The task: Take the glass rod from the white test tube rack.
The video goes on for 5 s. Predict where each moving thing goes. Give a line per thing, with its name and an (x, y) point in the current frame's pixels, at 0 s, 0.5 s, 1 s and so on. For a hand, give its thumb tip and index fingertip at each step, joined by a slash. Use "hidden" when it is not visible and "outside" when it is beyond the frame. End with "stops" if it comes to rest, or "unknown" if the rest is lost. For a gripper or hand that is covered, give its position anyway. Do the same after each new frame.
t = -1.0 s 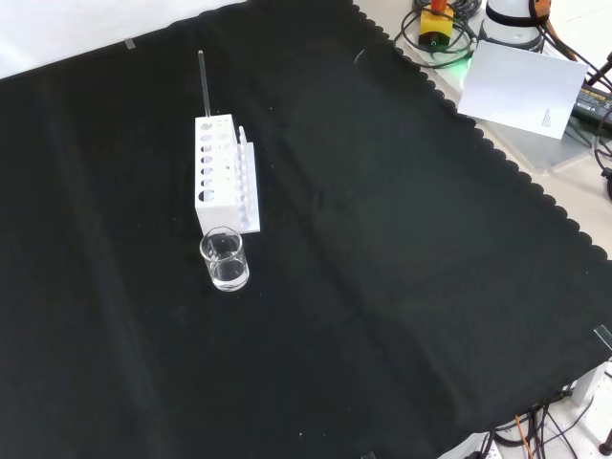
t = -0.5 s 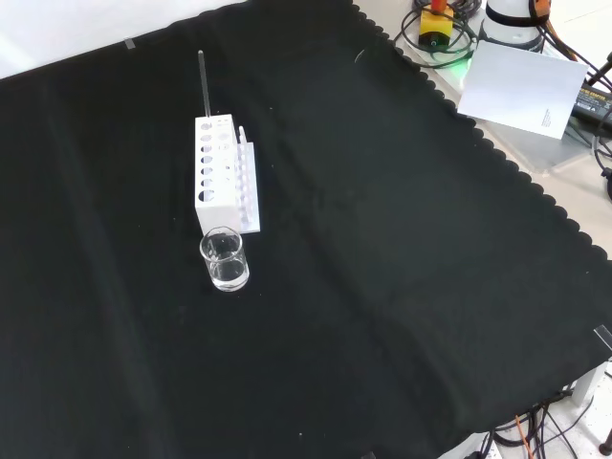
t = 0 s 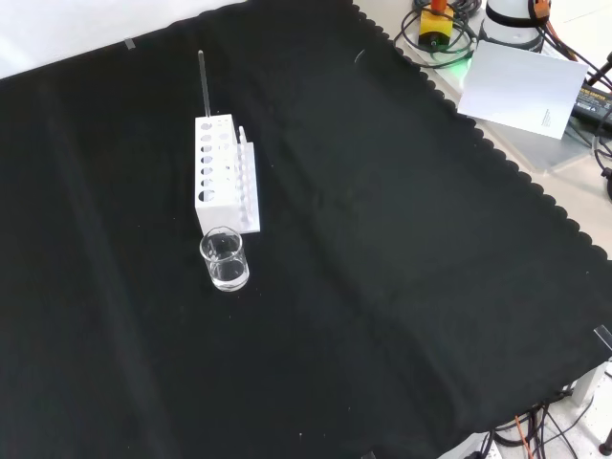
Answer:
white and black robot hand: outside outside outside outside outside outside outside outside (212, 20)/(163, 13) (216, 41)/(171, 37) (219, 53)/(179, 50)

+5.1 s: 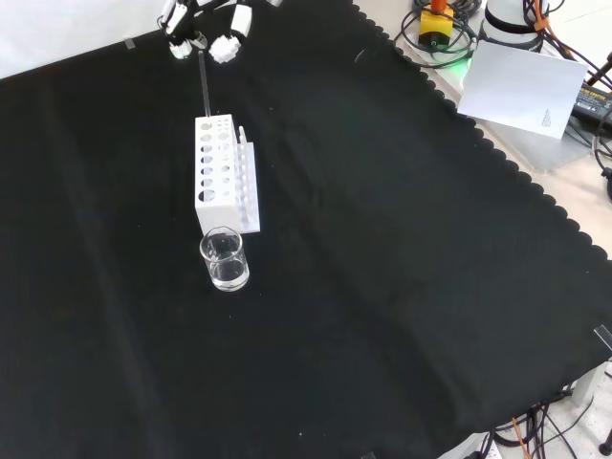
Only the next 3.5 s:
glass rod: (206, 99) (206, 99) (206, 99) (204, 96) (202, 89) (203, 76) (208, 51) (210, 35)
white and black robot hand: (219, 54)/(181, 53) (217, 60)/(184, 59) (216, 66)/(186, 66) (214, 62)/(189, 62) (211, 53)/(193, 50) (212, 38)/(193, 36) outside outside

